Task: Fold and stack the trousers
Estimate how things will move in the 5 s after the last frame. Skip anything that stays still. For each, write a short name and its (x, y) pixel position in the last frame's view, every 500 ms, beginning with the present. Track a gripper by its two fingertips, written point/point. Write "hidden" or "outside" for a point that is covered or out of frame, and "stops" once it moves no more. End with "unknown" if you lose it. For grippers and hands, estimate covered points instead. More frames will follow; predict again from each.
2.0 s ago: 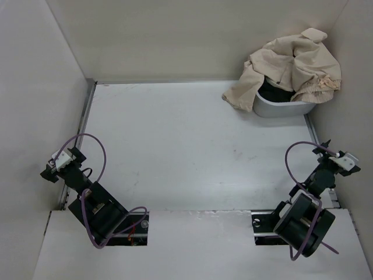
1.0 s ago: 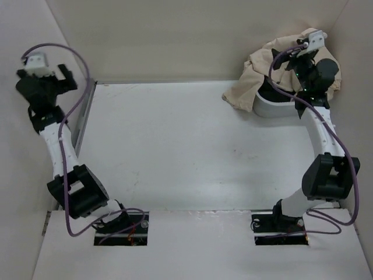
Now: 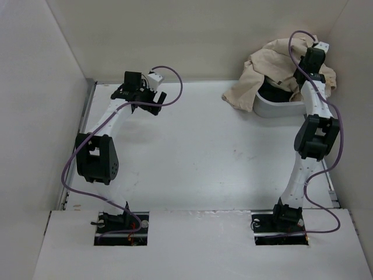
beige trousers: (287, 71) (241, 74) (183, 77) (159, 131) (164, 143) (163, 141) (182, 136) (185, 134) (188, 136) (187, 143) (188, 149)
robot's left gripper: (145, 99)/(161, 109) (135, 97)/(153, 105) (91, 93)/(115, 95) (89, 97)/(112, 102) (136, 152)/(145, 169) (138, 170)/(141, 178) (118, 124)/(126, 137) (108, 146)/(116, 161) (93, 140)/(94, 141) (71, 148)/(72, 149) (75, 158)/(77, 160)
robot's right gripper: (302, 73)/(302, 73) (268, 13)/(269, 13) outside (197, 98)/(214, 93) (219, 138)/(235, 141) (207, 138)/(208, 139) (255, 117)/(255, 117) (255, 129)/(255, 129) (270, 136)/(270, 136) (283, 151)/(283, 151) (265, 154)/(278, 165)

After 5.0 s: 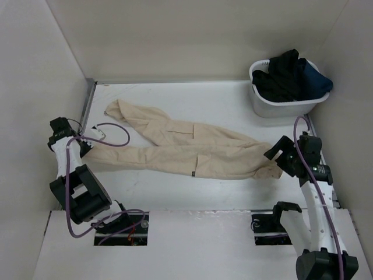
beige trousers: (188, 149) (184, 133) (191, 85) (196, 123) (197, 134) (196, 137) (200, 118) (202, 131) (205, 146) (201, 157) (201, 157)
robot's left gripper: (75, 158)/(77, 160) (74, 149)/(75, 150) (39, 68)/(41, 69) (41, 111)/(43, 112) outside (43, 82)/(46, 83) (53, 100)/(56, 101) (73, 152)/(75, 153) (72, 160)/(74, 161) (71, 177)/(78, 184) (102, 126)/(111, 137)
robot's right gripper: (265, 154)/(278, 165) (263, 148)/(263, 148) (299, 69)/(299, 69) (278, 113)/(278, 113) (295, 104)/(295, 104) (261, 70)/(261, 70) (280, 96)/(280, 96) (274, 152)/(274, 152) (292, 169)/(292, 169) (292, 165)/(311, 168) (257, 155)/(263, 157)

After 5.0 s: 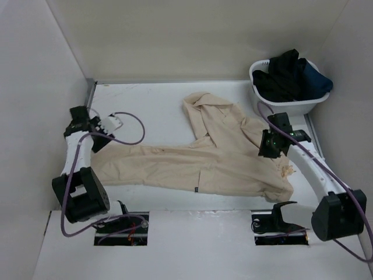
beige trousers: (201, 157) (201, 157) (201, 157) (198, 153) (195, 149) (193, 149) (177, 159) (173, 163) (172, 165) (175, 164) (183, 162)
robot's left gripper: (91, 135)/(99, 146) (184, 108)/(191, 116) (192, 128)/(199, 133) (192, 125)/(193, 126) (112, 76)/(113, 77) (107, 98)/(108, 99) (73, 122)/(74, 123) (82, 162)/(83, 163) (76, 164)/(82, 171) (68, 166)/(78, 174) (59, 141)/(72, 148)
robot's right gripper: (260, 154)/(264, 155) (275, 138)/(286, 146) (276, 136)/(289, 146) (282, 141)/(282, 141) (293, 126)/(293, 126) (283, 123)/(283, 123) (276, 155)/(276, 155) (267, 172)/(271, 174) (268, 172)/(276, 187) (270, 173)/(272, 186) (286, 161)/(287, 161)

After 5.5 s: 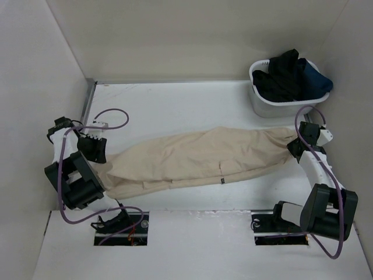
beige trousers: (191, 160) (191, 158) (190, 155) (188, 151) (189, 151) (190, 152) (195, 157) (198, 162) stops
robot's left gripper: (100, 160)/(106, 162) (108, 162)/(110, 162) (103, 103)/(112, 110) (94, 145)/(102, 154) (104, 146)/(110, 155) (101, 151)/(102, 152) (89, 165)/(90, 167) (83, 160)/(84, 161) (86, 170)/(88, 179) (139, 147)/(138, 158) (168, 162)/(166, 170)
robot's right gripper: (294, 149)/(294, 149) (297, 150)/(298, 151) (290, 147)/(290, 148) (291, 146)/(291, 147) (291, 148)/(292, 148) (295, 149)/(296, 149) (302, 155)/(302, 156) (306, 157)/(306, 158) (308, 153)/(313, 165) (244, 145)/(249, 147) (226, 165)/(233, 166)

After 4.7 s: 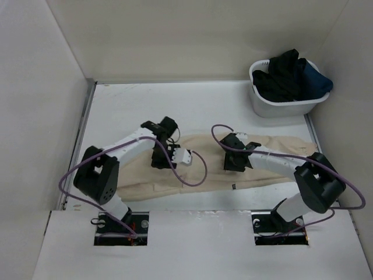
beige trousers: (199, 164) (199, 154) (202, 137) (202, 136) (202, 136) (202, 136) (202, 137) (201, 138) (201, 144) stops
robot's left gripper: (164, 159)/(161, 169) (166, 139)/(166, 148) (147, 121)/(149, 132) (103, 123)/(109, 133) (103, 124)/(108, 134) (104, 129)/(109, 138) (106, 132)/(107, 134) (95, 122)/(96, 123) (96, 147)/(96, 148) stops
robot's right gripper: (227, 168)/(234, 169) (226, 147)/(233, 150) (235, 133)/(246, 137) (293, 155)/(300, 173) (291, 154)/(295, 169) (291, 154)/(295, 166) (291, 155)/(294, 163) (292, 158)/(292, 158) (294, 154)/(299, 163) (247, 136)/(259, 135) (211, 159)/(219, 150)

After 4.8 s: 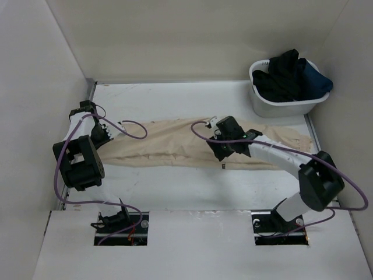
beige trousers: (203, 144) (203, 144) (203, 144) (203, 144) (203, 146) (203, 148) (203, 148) (203, 148) (202, 148) (183, 147) (175, 148)
robot's left gripper: (96, 148)/(97, 150) (96, 148)/(97, 150) (96, 148)/(97, 149) (96, 147)/(96, 148) (95, 147)/(96, 148) (94, 148)/(97, 156) (90, 144)/(94, 153) (88, 137)/(93, 146) (111, 113)/(117, 125) (131, 126)/(134, 137) (129, 132)/(134, 142)
robot's right gripper: (216, 155)/(225, 148) (208, 162)/(216, 152) (210, 159)/(213, 155) (213, 155)/(213, 155) (216, 165)/(216, 165) (217, 165)/(227, 157) (292, 155)/(302, 173) (298, 156)/(302, 165) (304, 150)/(304, 150) (238, 122)/(238, 122) (186, 153)/(193, 149)

